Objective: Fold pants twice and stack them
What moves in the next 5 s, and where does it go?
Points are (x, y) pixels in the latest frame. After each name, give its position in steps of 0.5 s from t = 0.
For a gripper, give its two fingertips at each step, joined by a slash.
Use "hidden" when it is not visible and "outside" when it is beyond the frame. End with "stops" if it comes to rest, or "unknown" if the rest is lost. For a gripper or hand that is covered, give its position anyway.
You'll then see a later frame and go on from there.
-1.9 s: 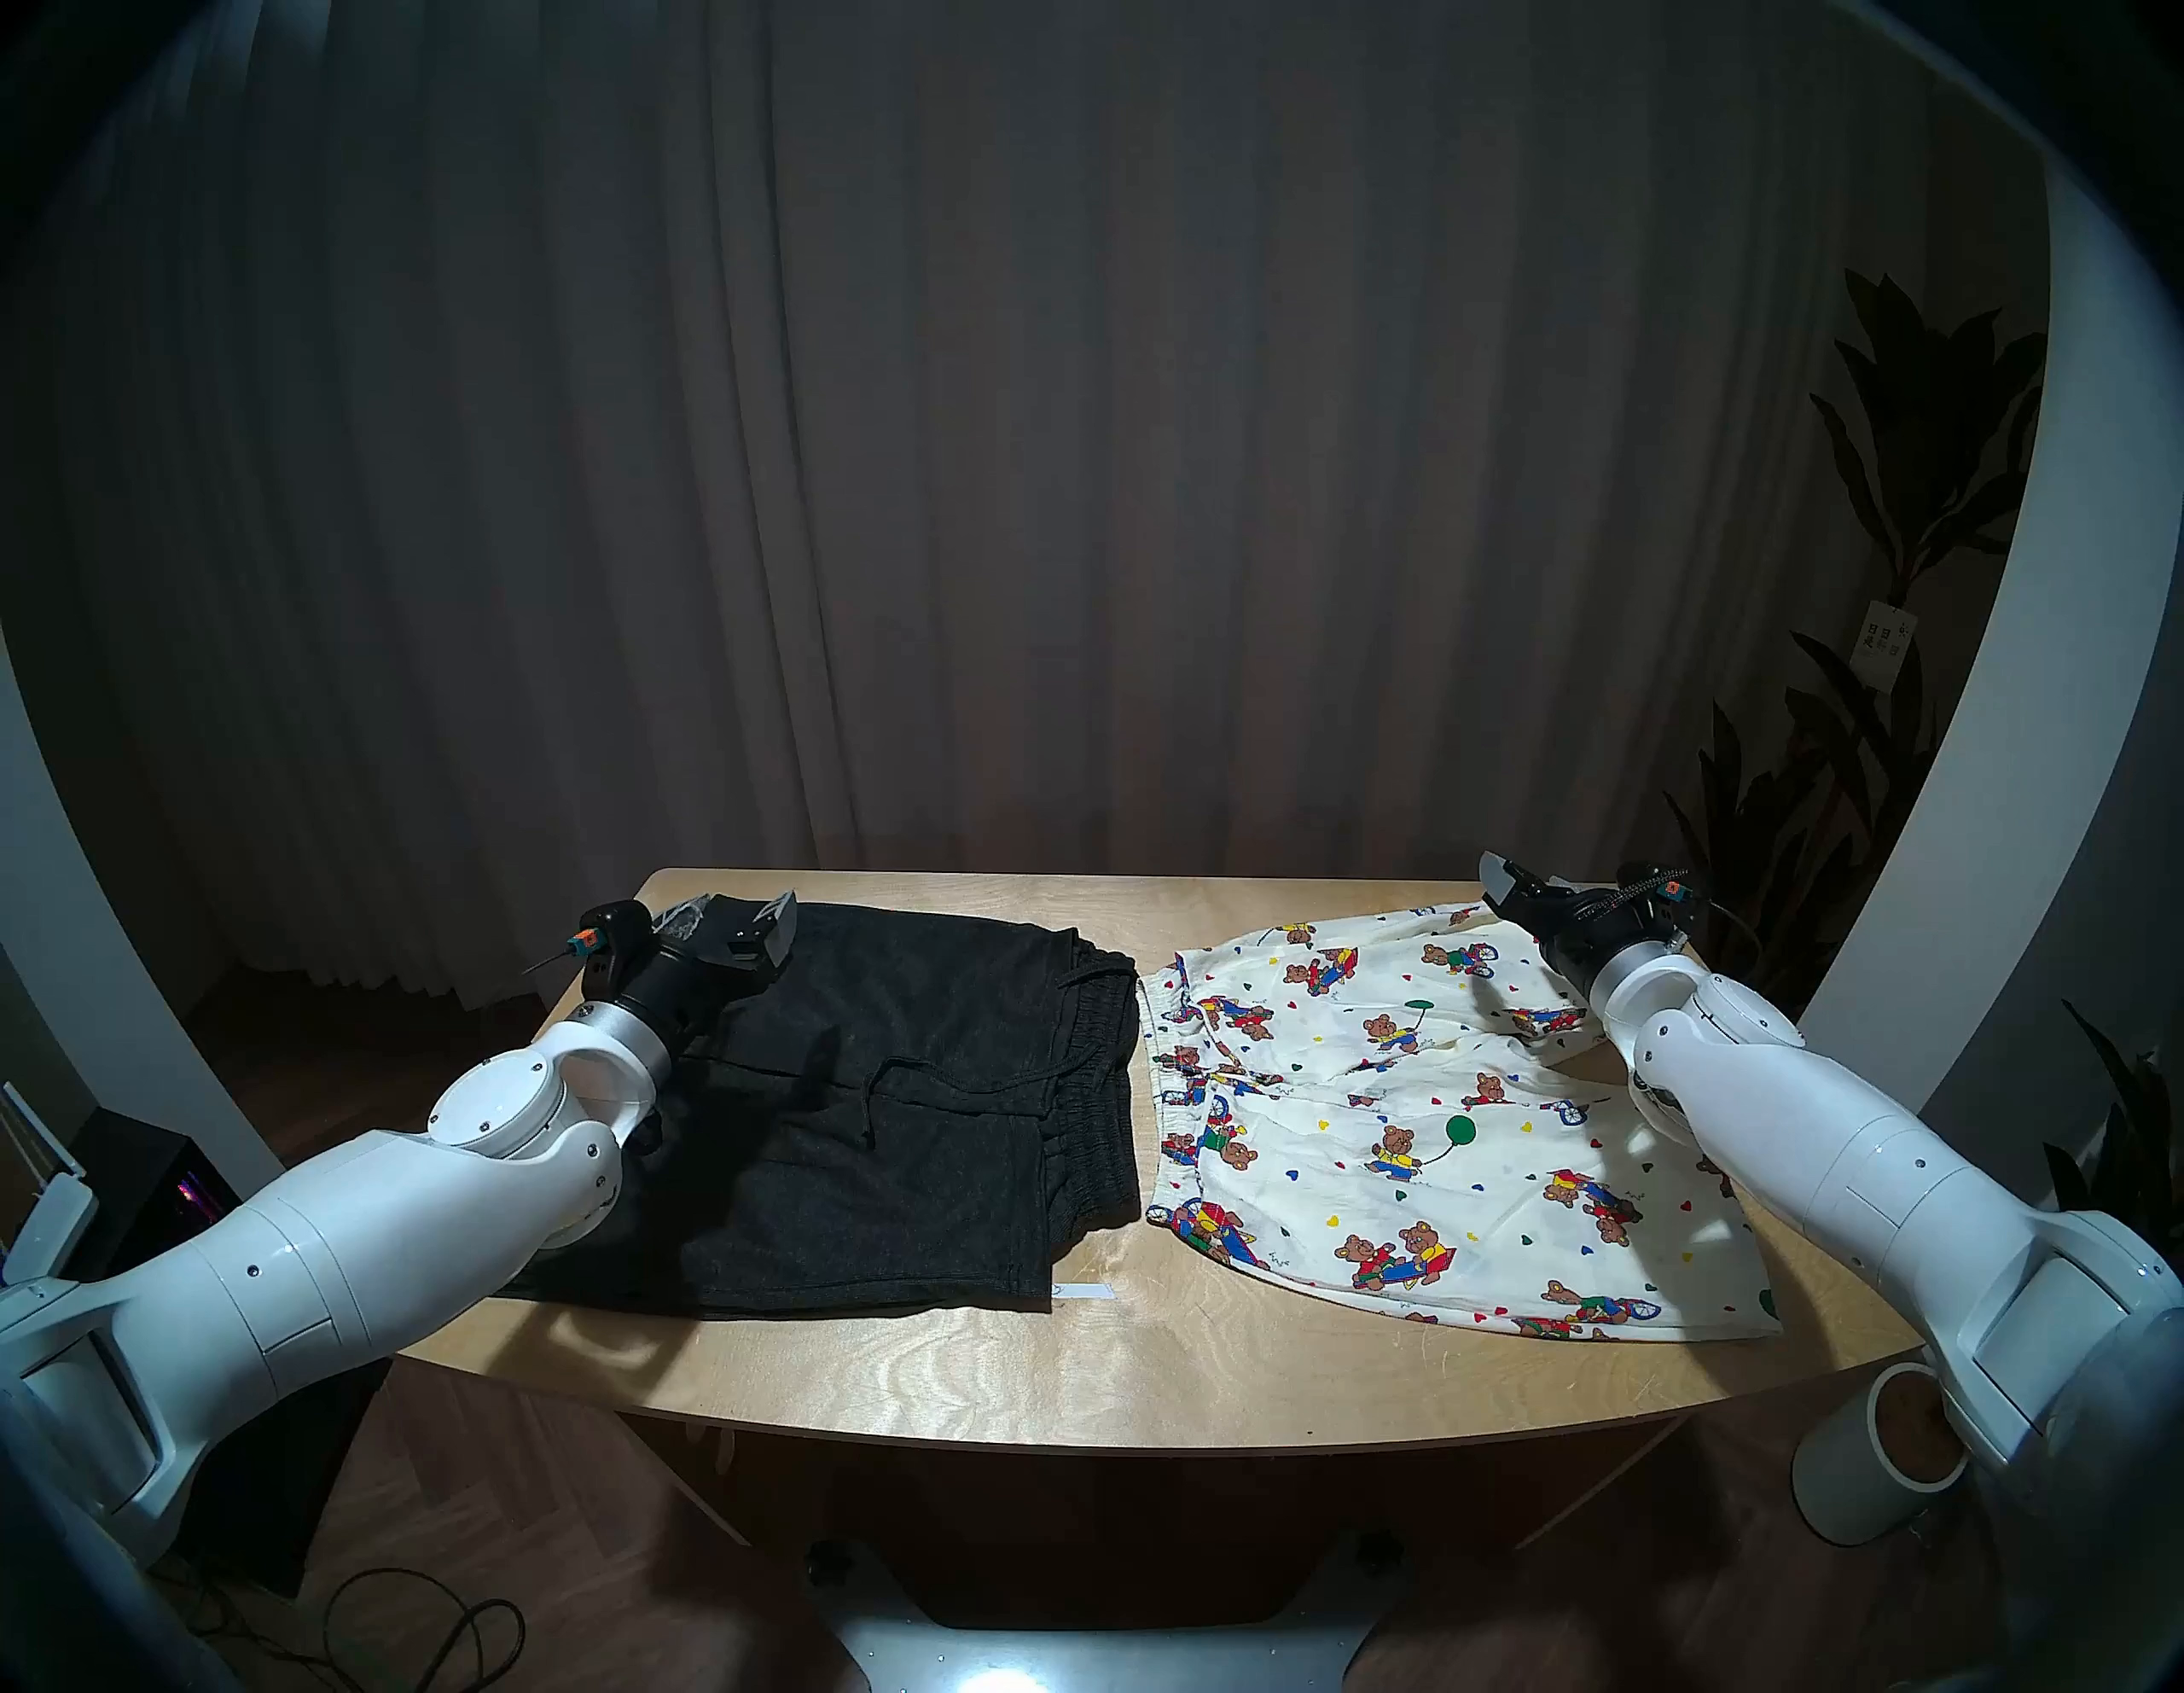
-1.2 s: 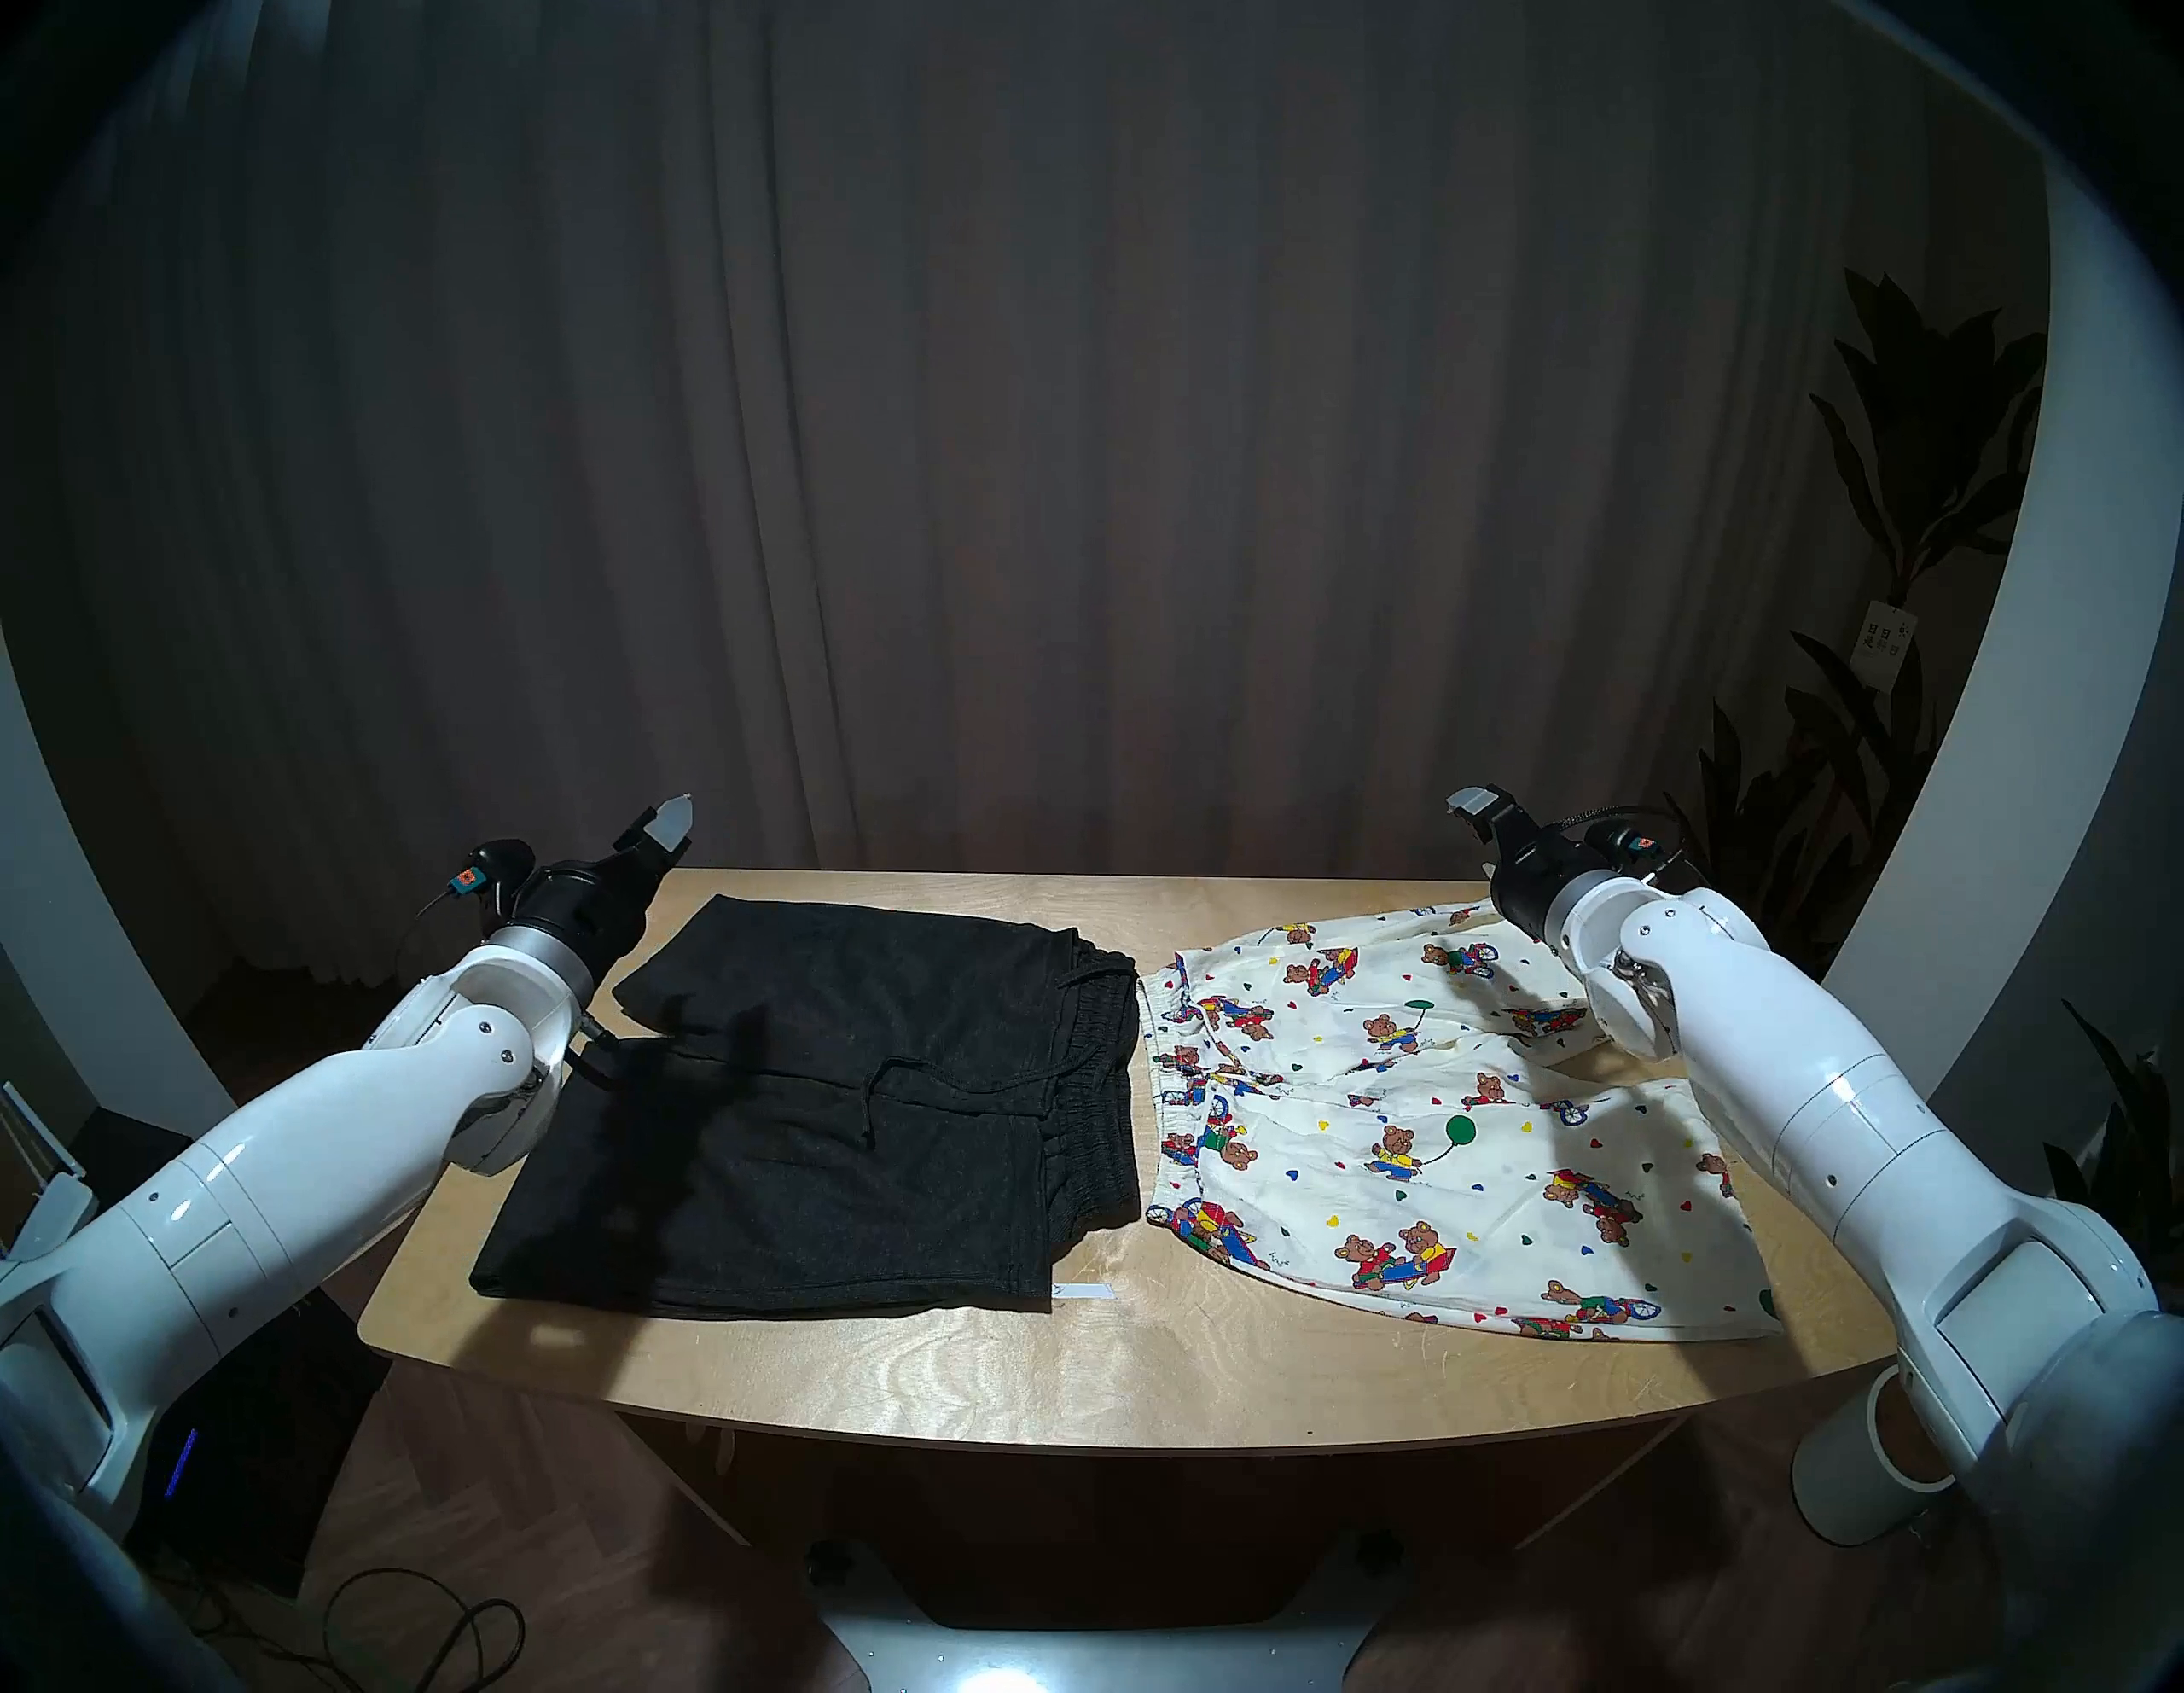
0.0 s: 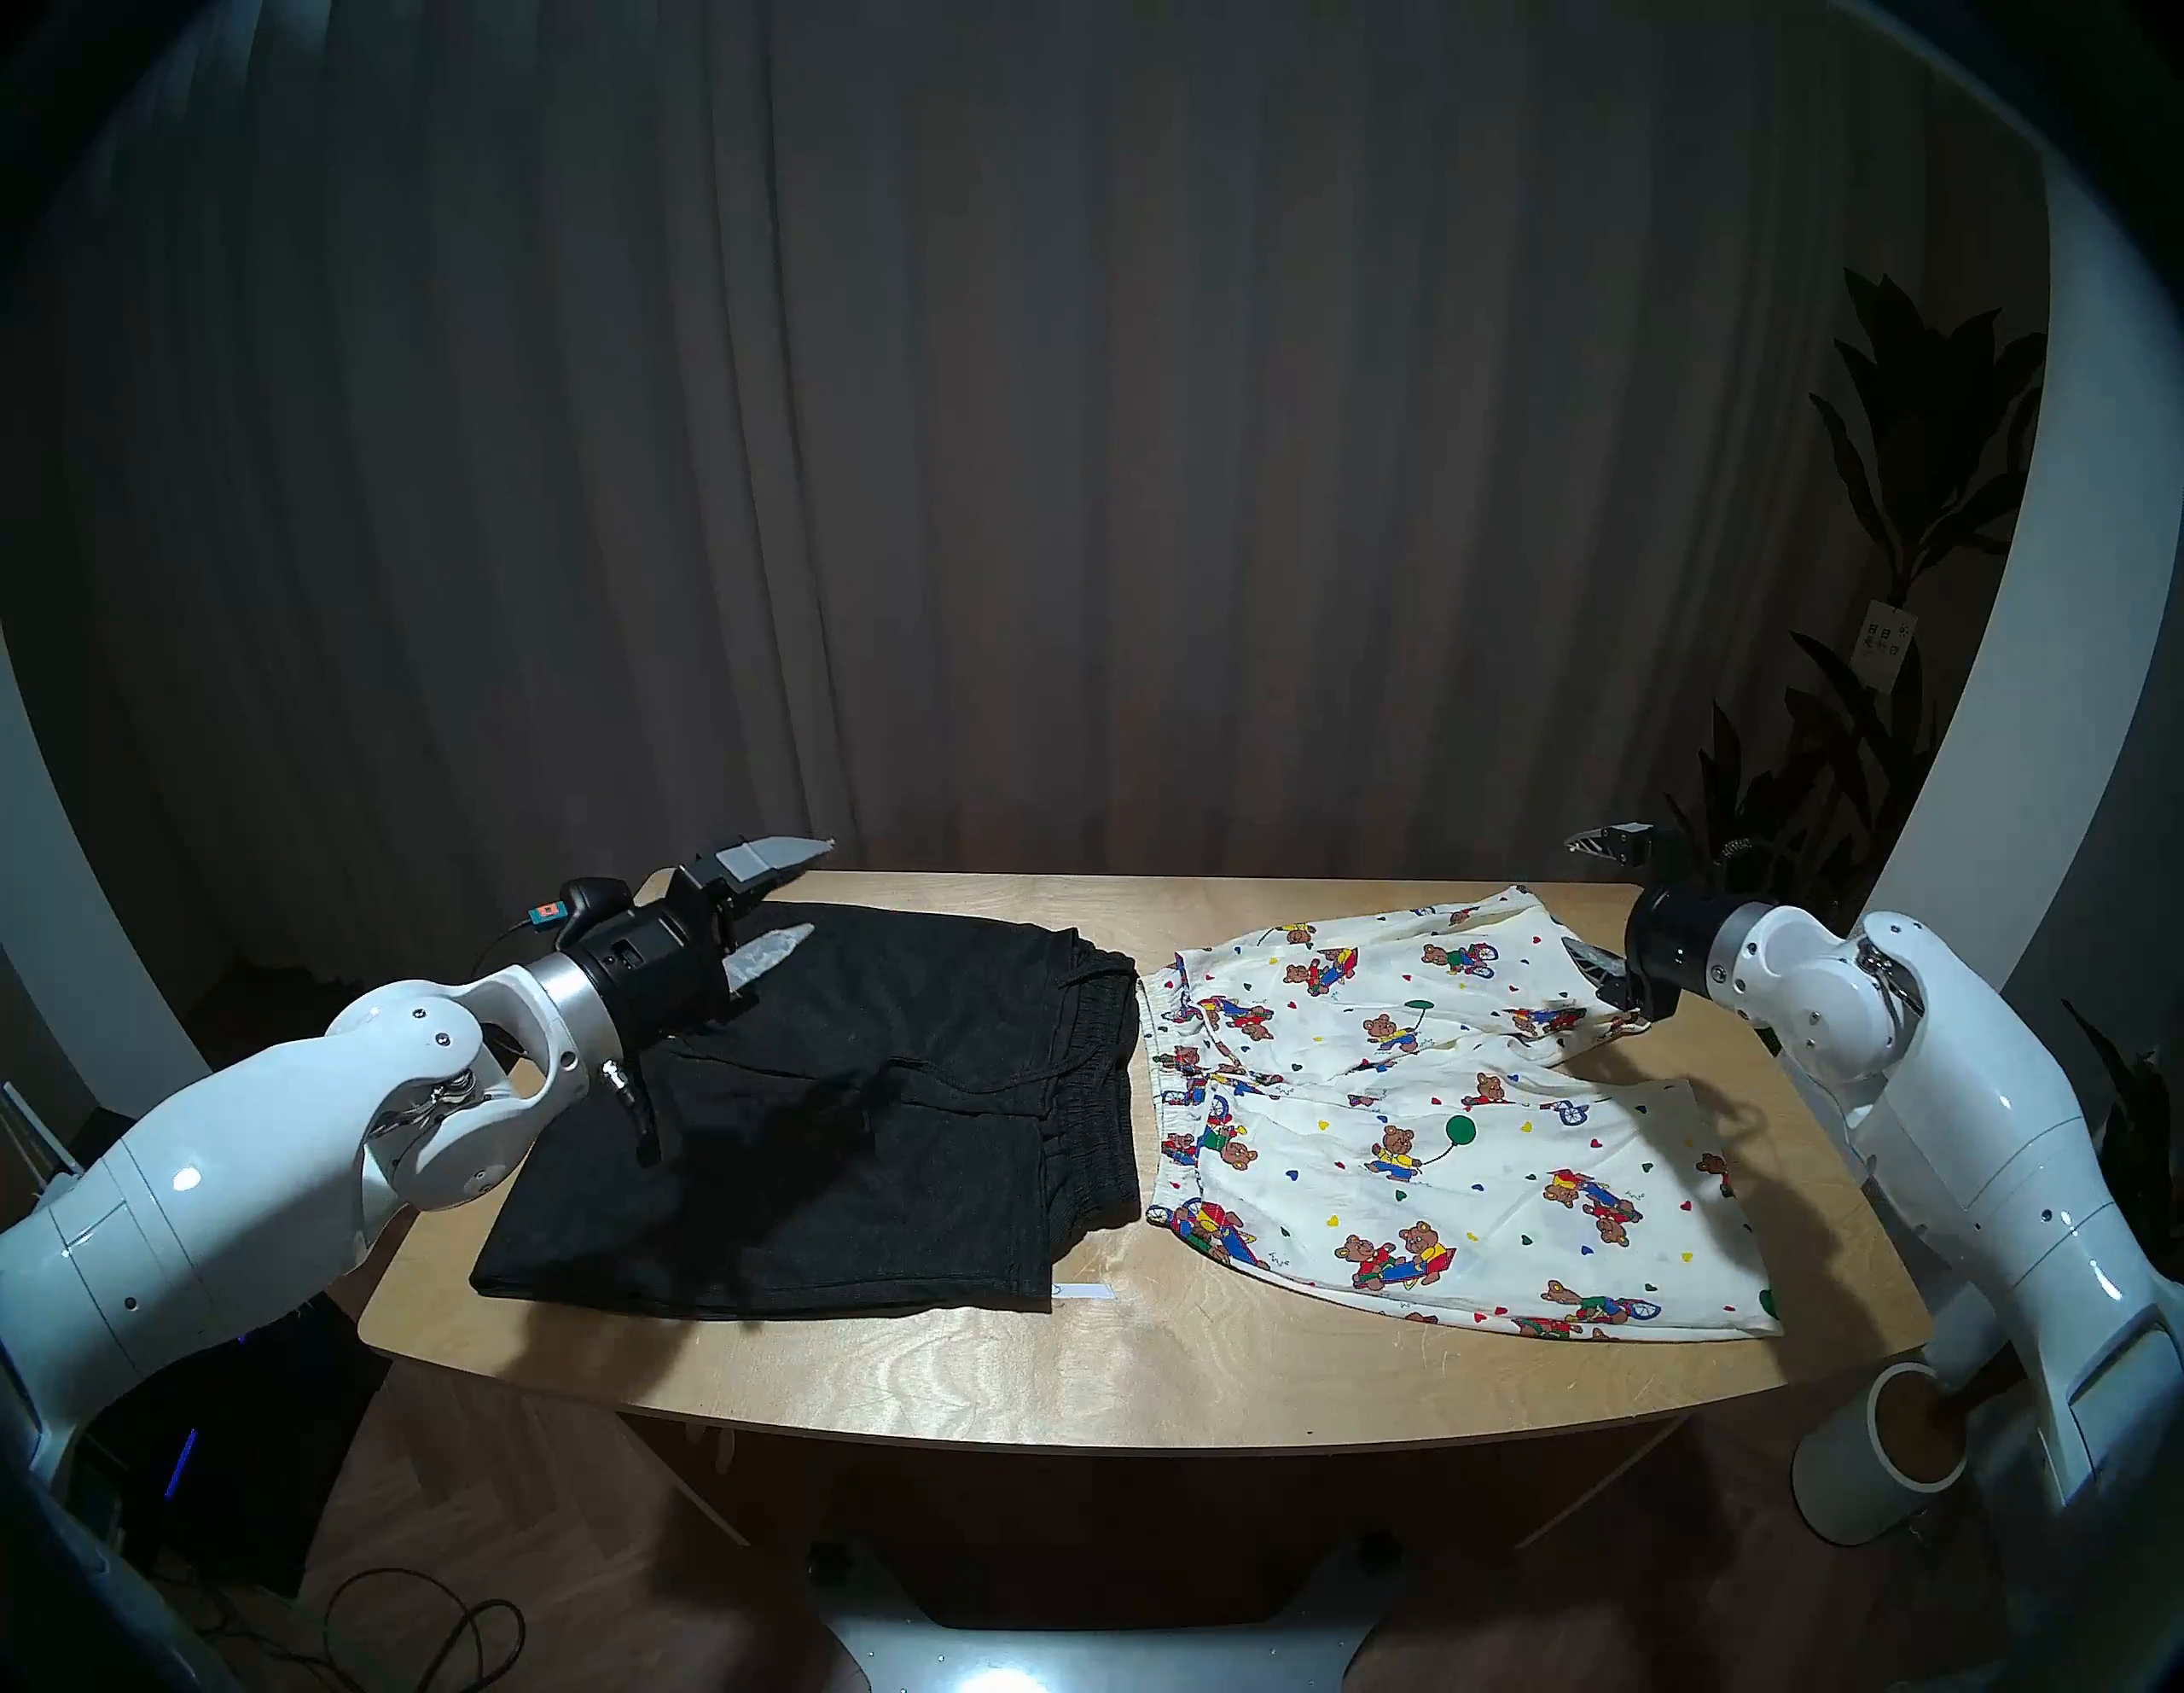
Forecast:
robot's left gripper: (812, 924)/(828, 853) (819, 979)/(828, 899) (818, 999)/(828, 916) (849, 987)/(854, 897) (886, 1011)/(891, 920) (937, 1029)/(954, 944) (945, 1028)/(962, 944) (986, 1070)/(1008, 988) (988, 1064)/(1008, 982) (994, 1099)/(1017, 1017) (1051, 1134)/(1079, 1049)
robot's right gripper: (1561, 931)/(1565, 842) (1577, 945)/(1584, 855) (1621, 960)/(1636, 869) (1665, 979)/(1700, 884) (1724, 989)/(1769, 893) (1736, 1045)/(1778, 948) (1772, 1055)/(1820, 958) (1793, 1093)/(1842, 995) (1780, 1091)/(1825, 992) (1779, 1120)/(1819, 1020) (1797, 1181)/(1831, 1083)

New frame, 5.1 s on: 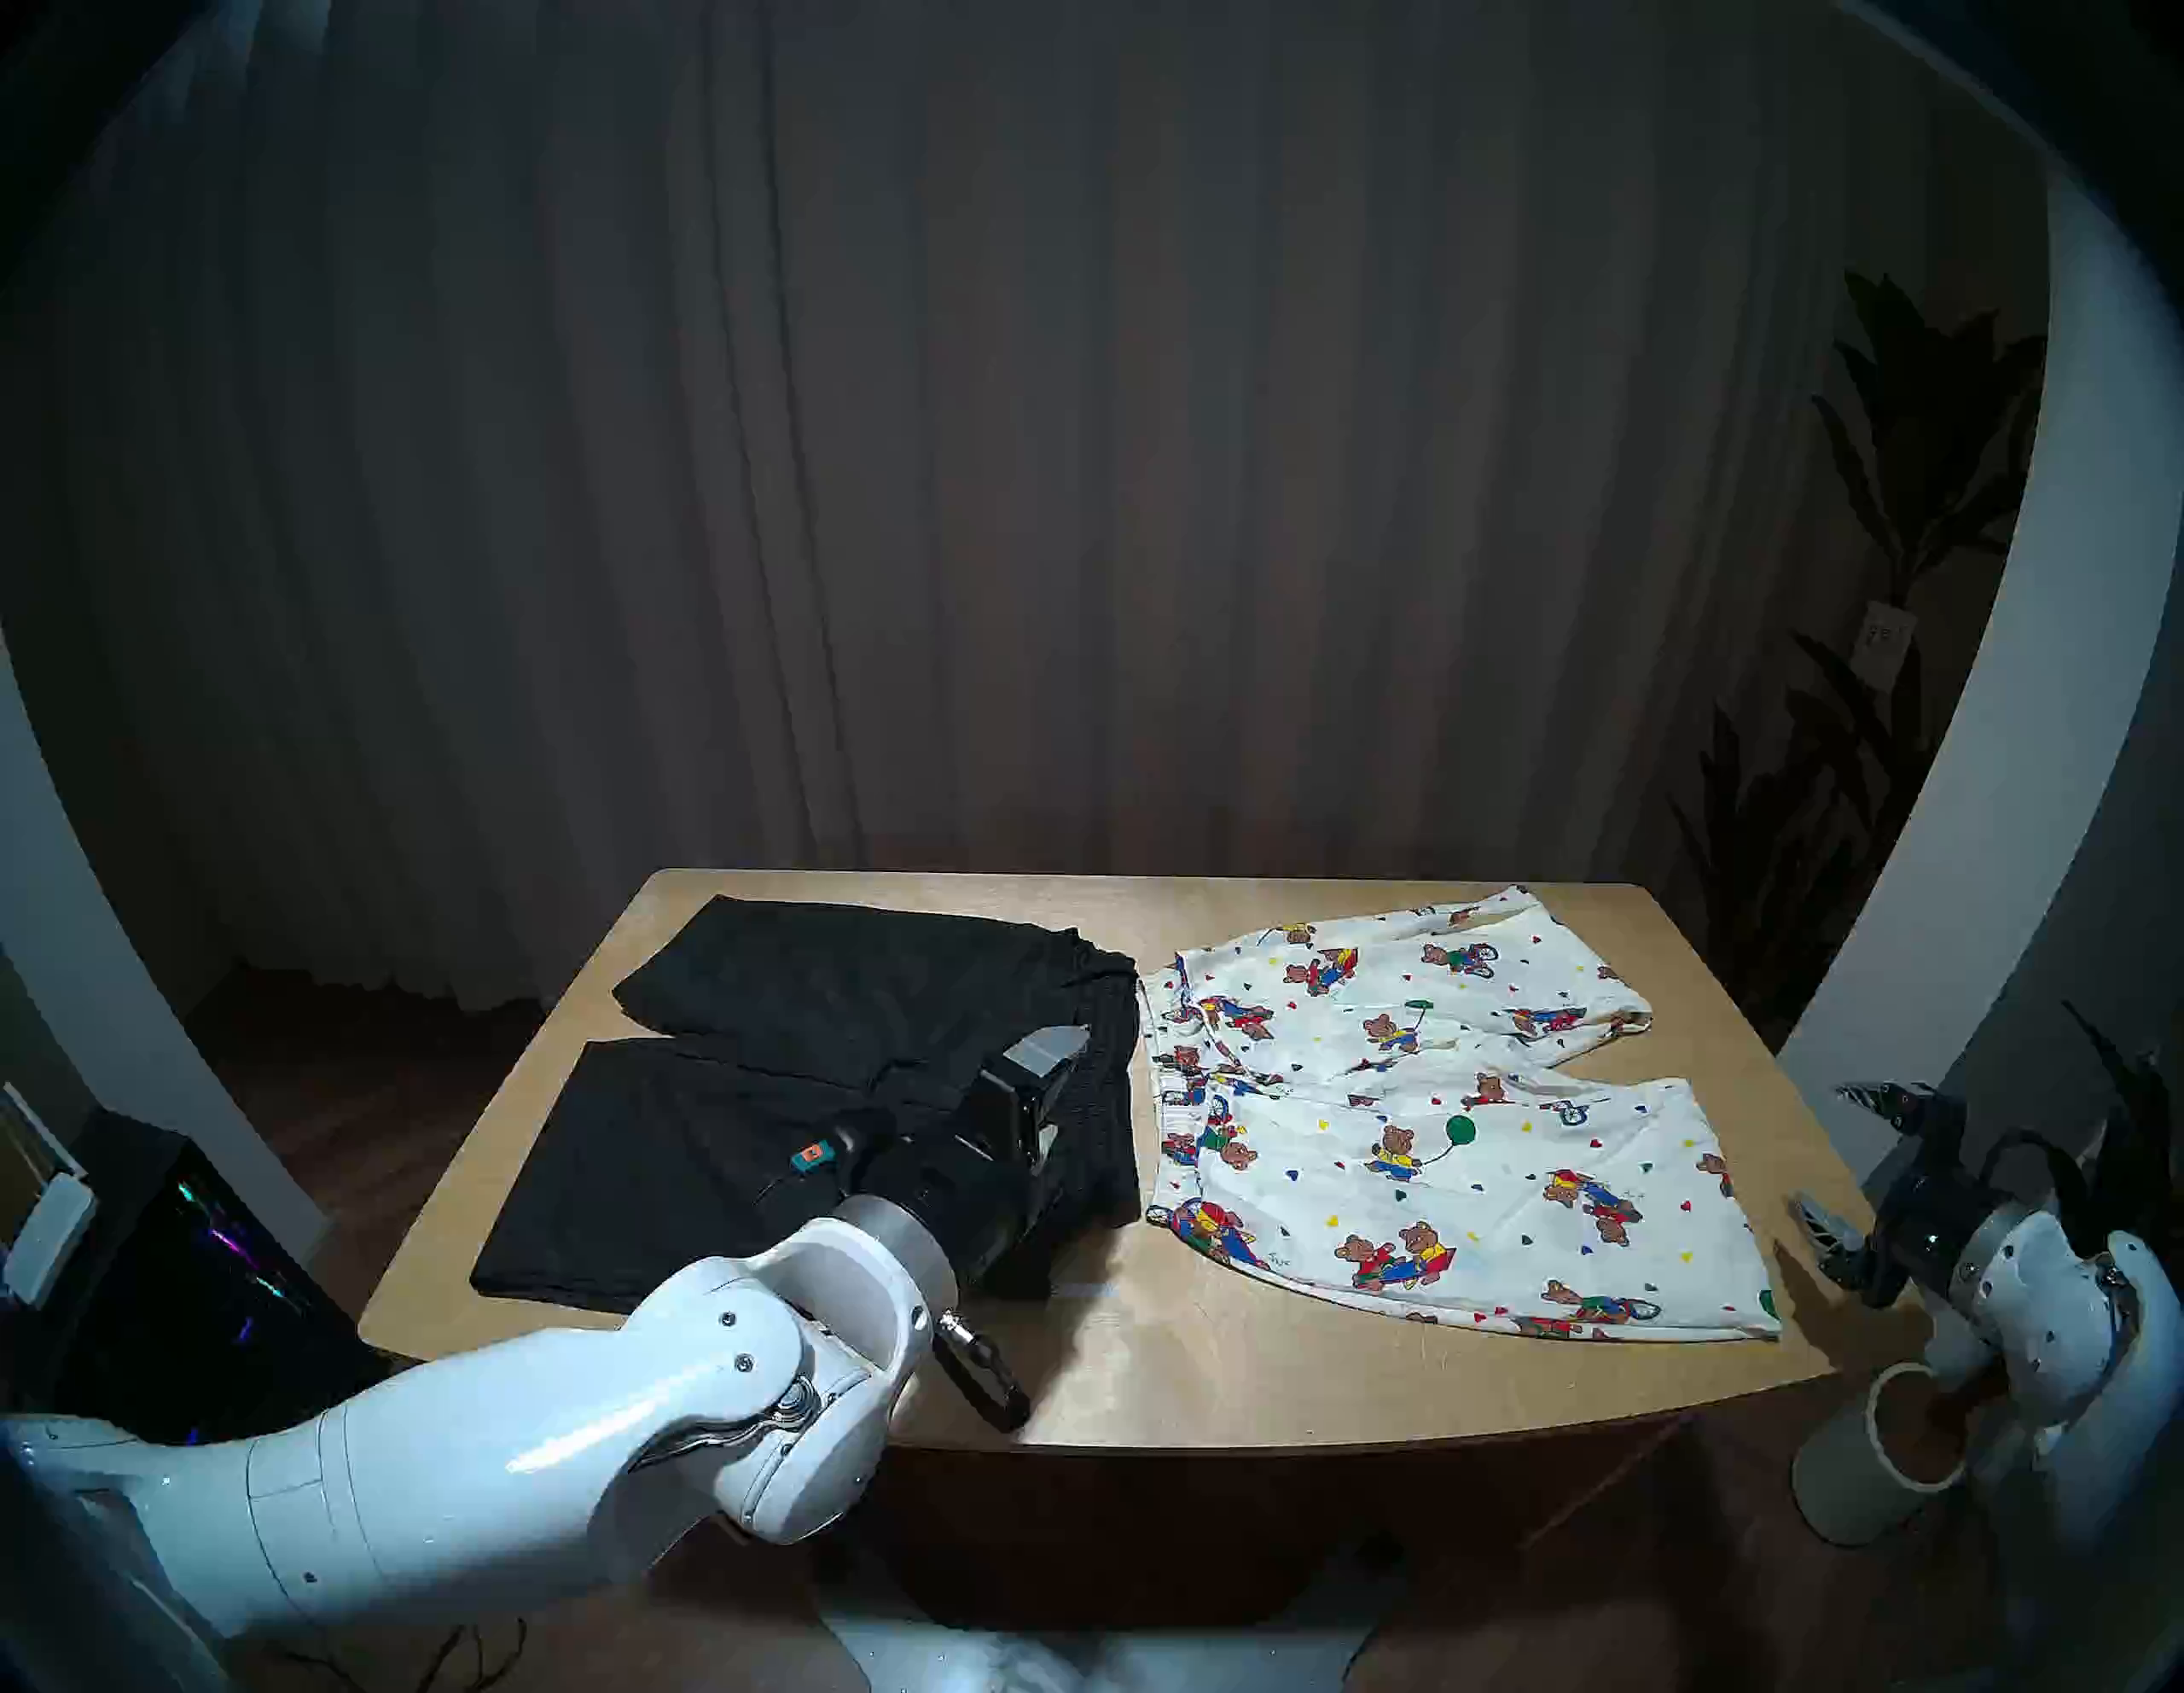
robot's left gripper: (1059, 1128)/(1086, 1043) (1095, 1143)/(1119, 1057) (1086, 1125)/(1115, 1044) (1012, 1170)/(1027, 1078) (1106, 1191)/(1114, 1094) (1155, 1187)/(1168, 1093) (1199, 1211)/(1209, 1117) (1217, 1254)/(1234, 1157) (1215, 1246)/(1232, 1151) (1219, 1267)/(1241, 1171) (1217, 1272)/(1243, 1176)
robot's right gripper: (1798, 1188)/(1832, 1090) (1780, 1233)/(1809, 1137) (1780, 1222)/(1807, 1127) (1779, 1209)/(1806, 1115) (1793, 1219)/(1827, 1124) (1796, 1232)/(1828, 1136) (1801, 1227)/(1831, 1132) (1808, 1227)/(1839, 1132) (1802, 1260)/(1828, 1167) (1802, 1274)/(1824, 1184) (1784, 1266)/(1801, 1178)

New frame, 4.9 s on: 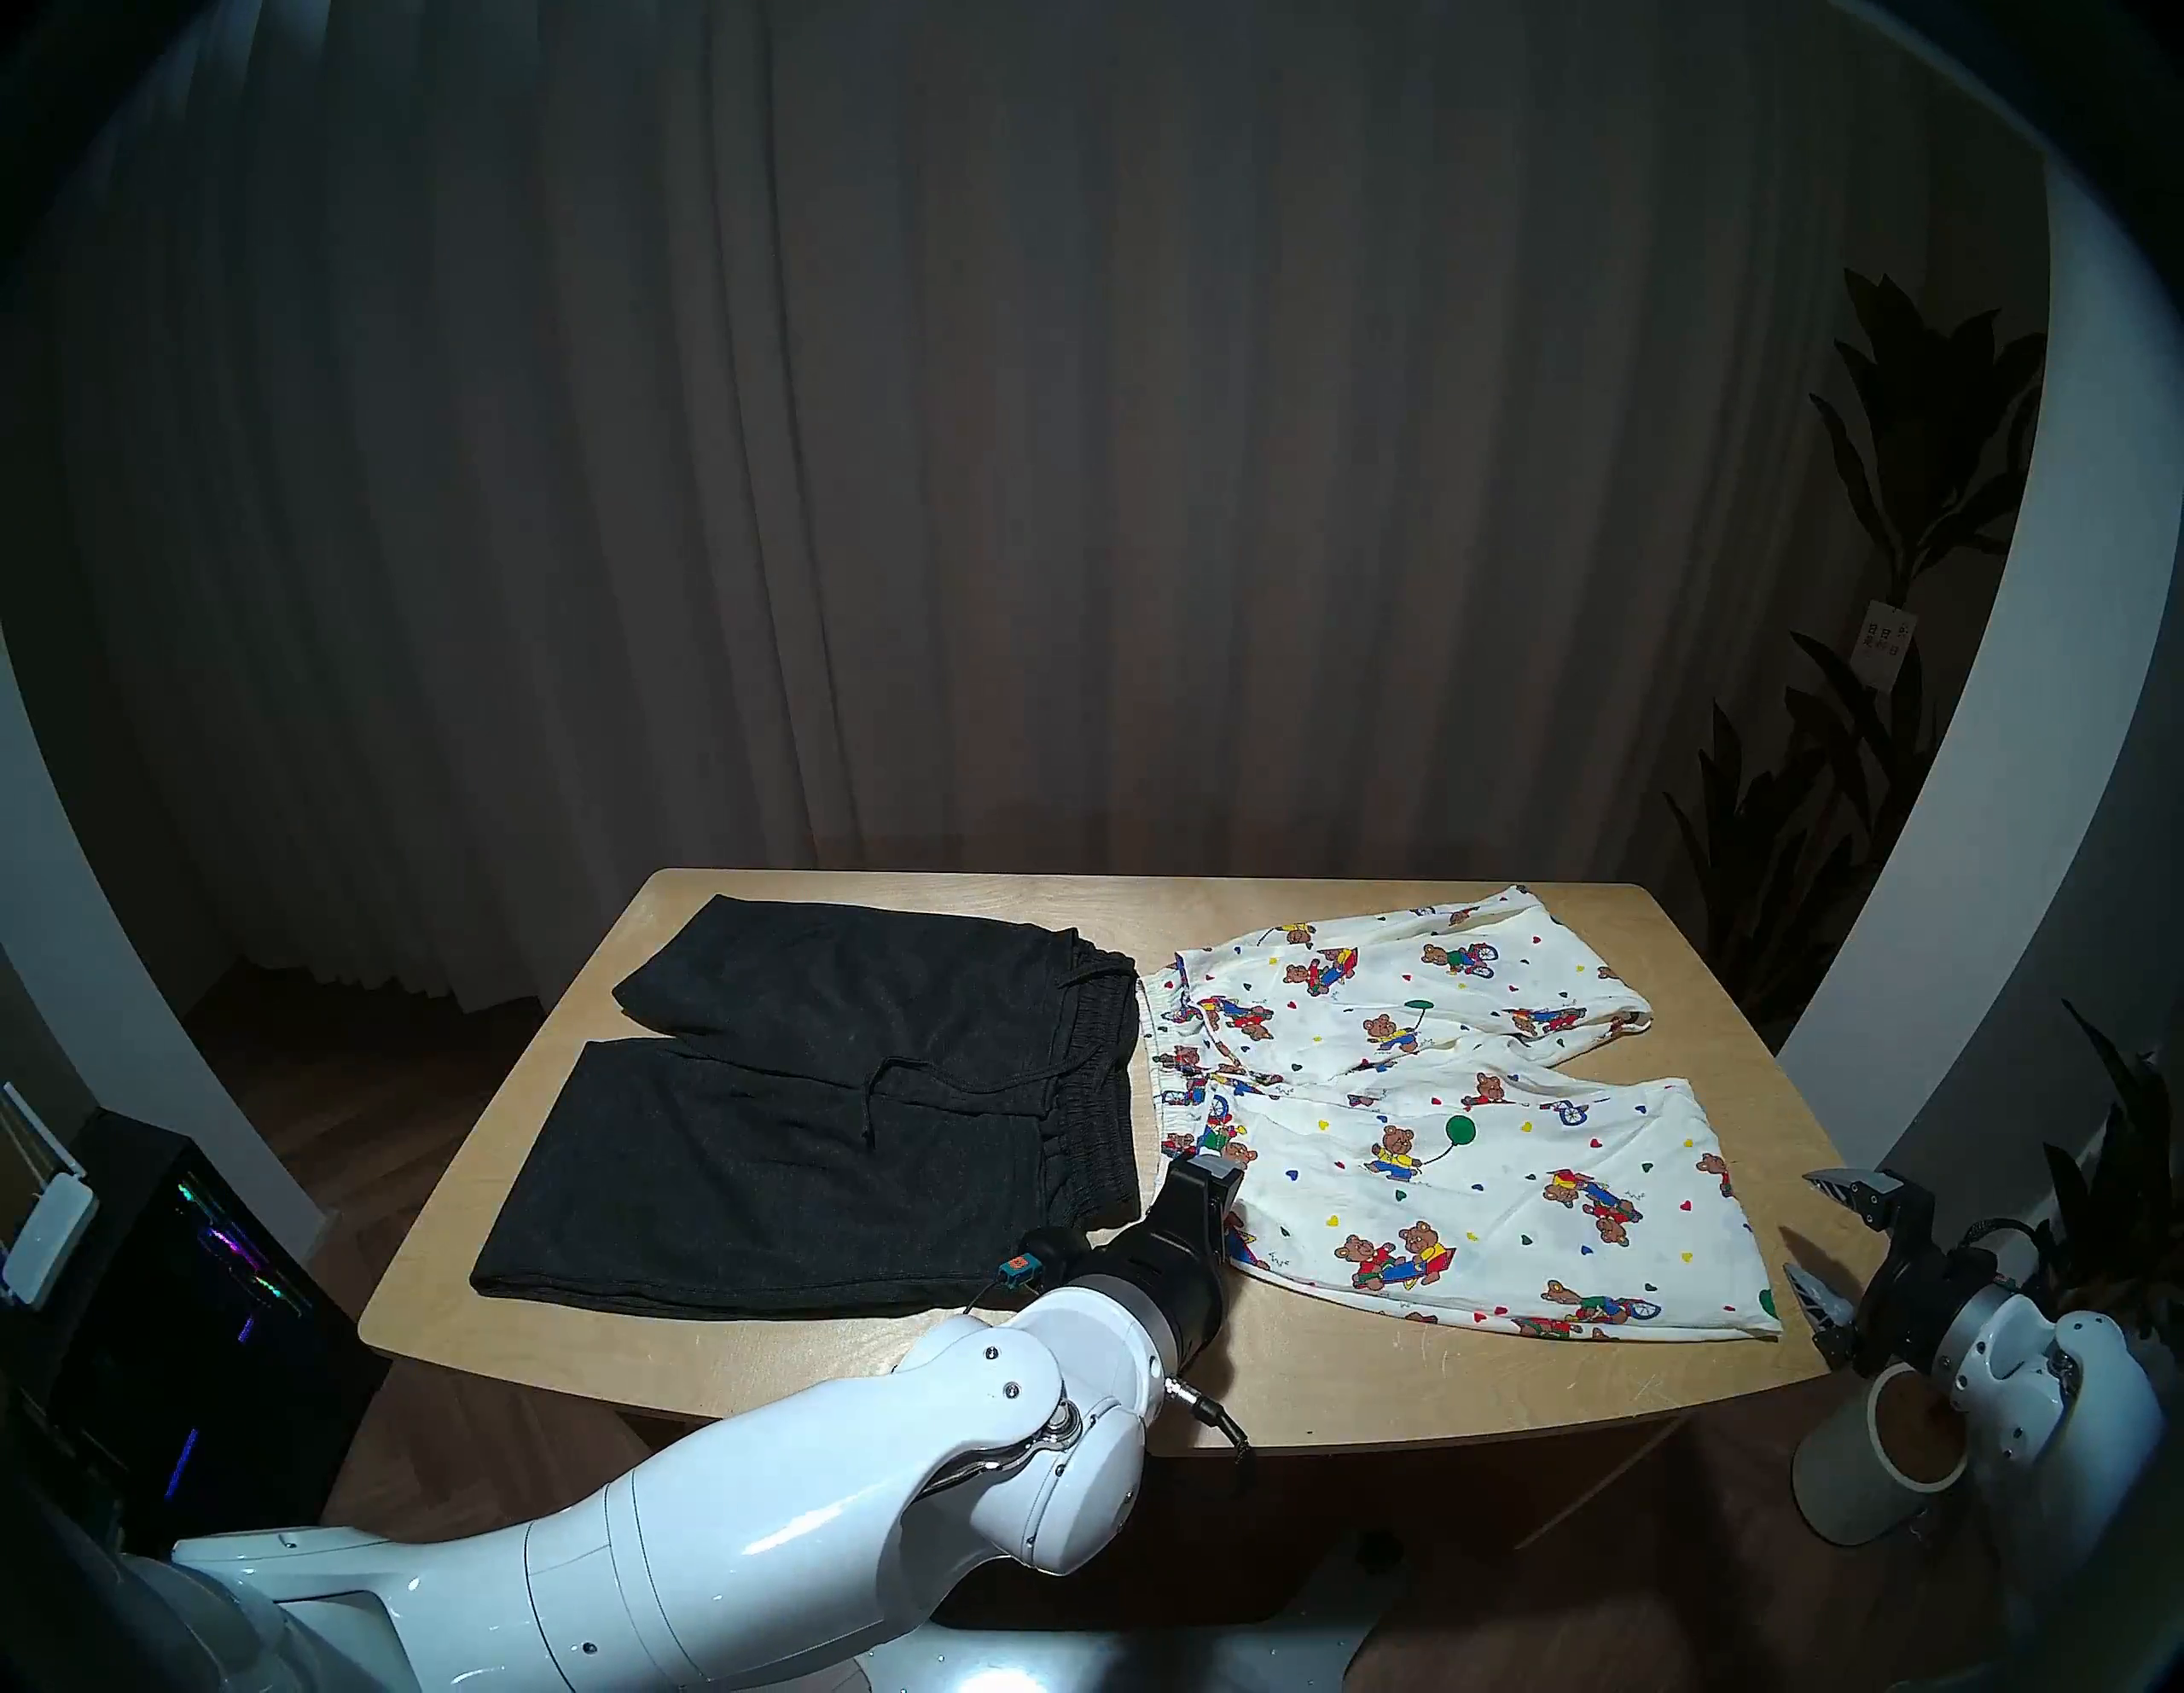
white cartoon-print shorts: (1437, 1123) (1437, 1123) (1437, 1123) (1437, 1123) (1437, 1123) (1437, 1123) (1437, 1123) (1440, 1120) (1440, 1090) (1440, 1063) (1440, 1044)
robot's left gripper: (1216, 1272)/(1241, 1176) (1218, 1277)/(1247, 1182) (1211, 1270)/(1247, 1178) (1229, 1253)/(1265, 1165) (1230, 1255)/(1266, 1168) (1222, 1275)/(1255, 1190) (1237, 1241)/(1239, 1235) (1245, 1229)/(1246, 1227) (1265, 1177)/(1266, 1174) (1264, 1115)/(1264, 1111) (1246, 1061)/(1246, 1058)
robot's right gripper: (1786, 1266)/(1805, 1178) (1780, 1282)/(1791, 1194) (1762, 1287)/(1771, 1200) (1729, 1279)/(1736, 1192) (1708, 1265)/(1712, 1177) (1700, 1263)/(1700, 1229) (1710, 1249)/(1710, 1246) (1714, 1237)/(1714, 1234) (1721, 1194)/(1721, 1191) (1721, 1137)/(1720, 1134) (1704, 1072)/(1704, 1068)

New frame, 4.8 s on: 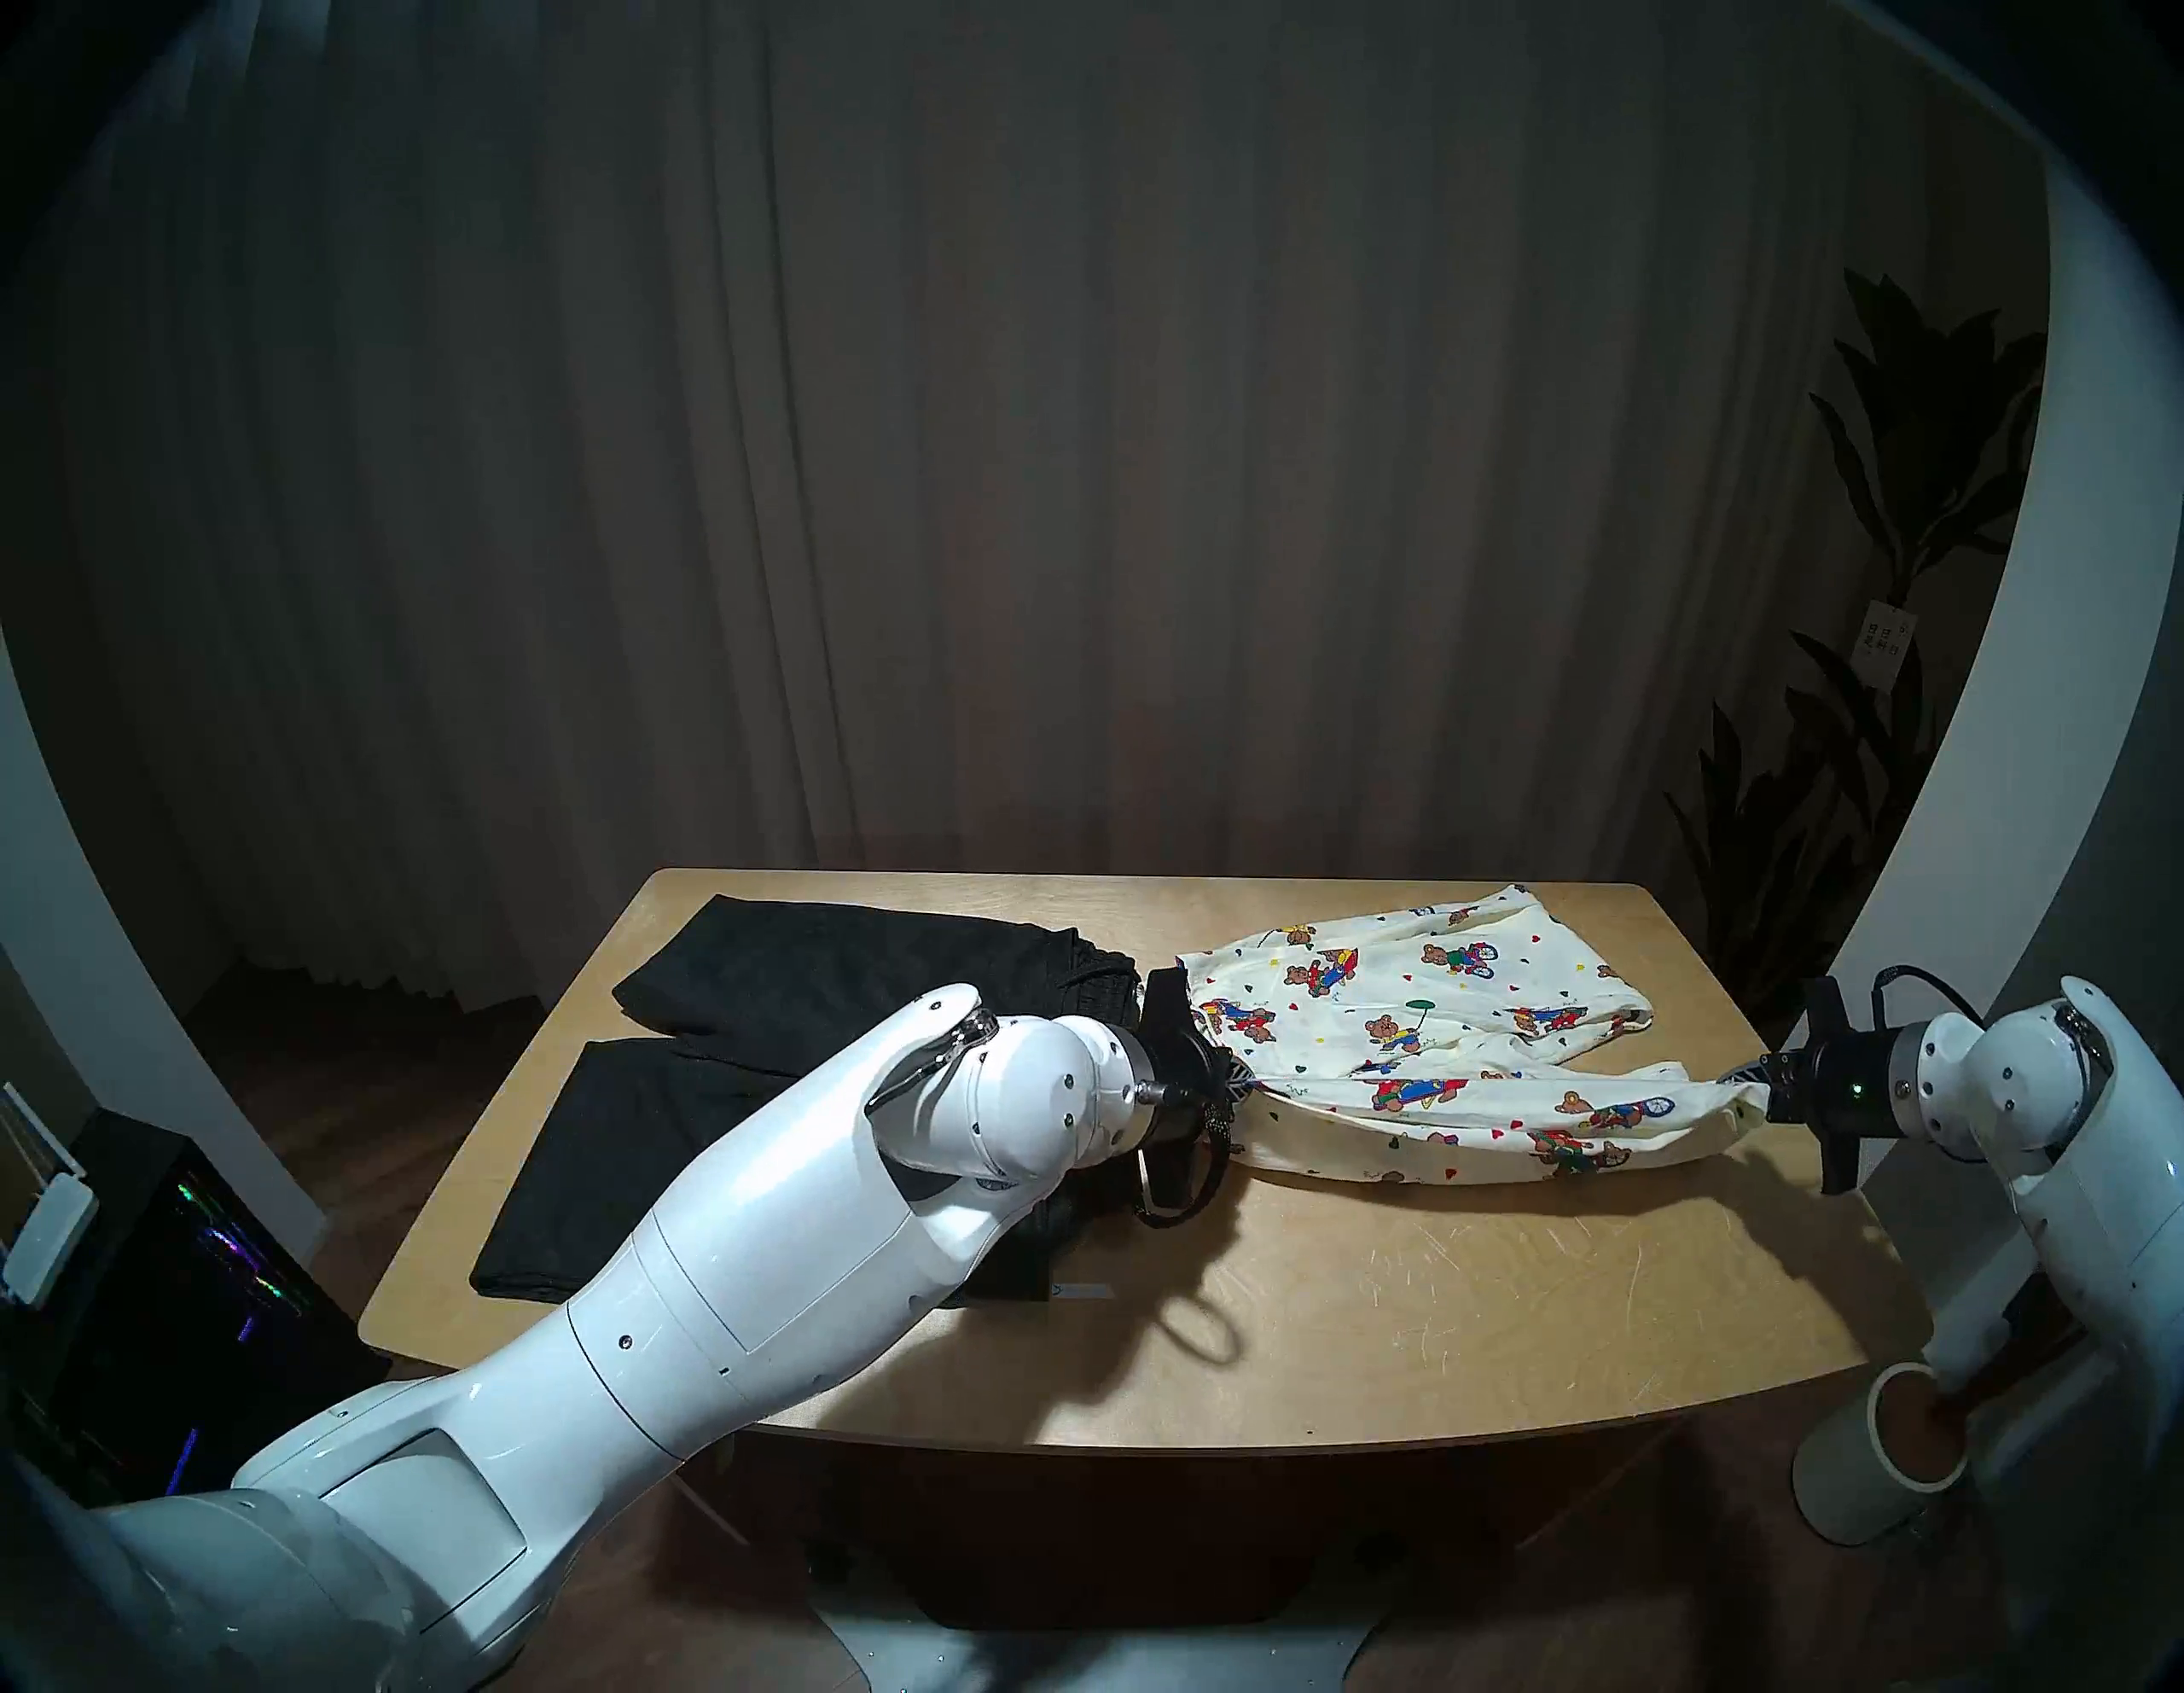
white cartoon-print shorts: (1440, 1048) (1440, 1037) (1438, 1029) (1433, 1023) (1430, 1014) (1420, 1008) (1410, 1002) stops
robot's left gripper: (1254, 1084)/(1254, 1081) (1233, 1016)/(1233, 1013) (1233, 989)/(1233, 986) (1225, 969)/(1225, 966) (1212, 948)/(1212, 945) (1201, 928)/(1201, 925) (1193, 932)/(1192, 929) (1189, 926)/(1188, 923) (1178, 917)/(1177, 914) (1168, 921)/(1167, 915) (1160, 927)/(1156, 907)
robot's right gripper: (1718, 1084)/(1718, 1081) (1687, 1054)/(1687, 1051) (1677, 1018)/(1677, 1014) (1657, 995)/(1657, 992) (1637, 945)/(1637, 942) (1613, 933)/(1613, 930) (1591, 925)/(1592, 922) (1578, 903)/(1579, 901) (1563, 891)/(1564, 889) stops

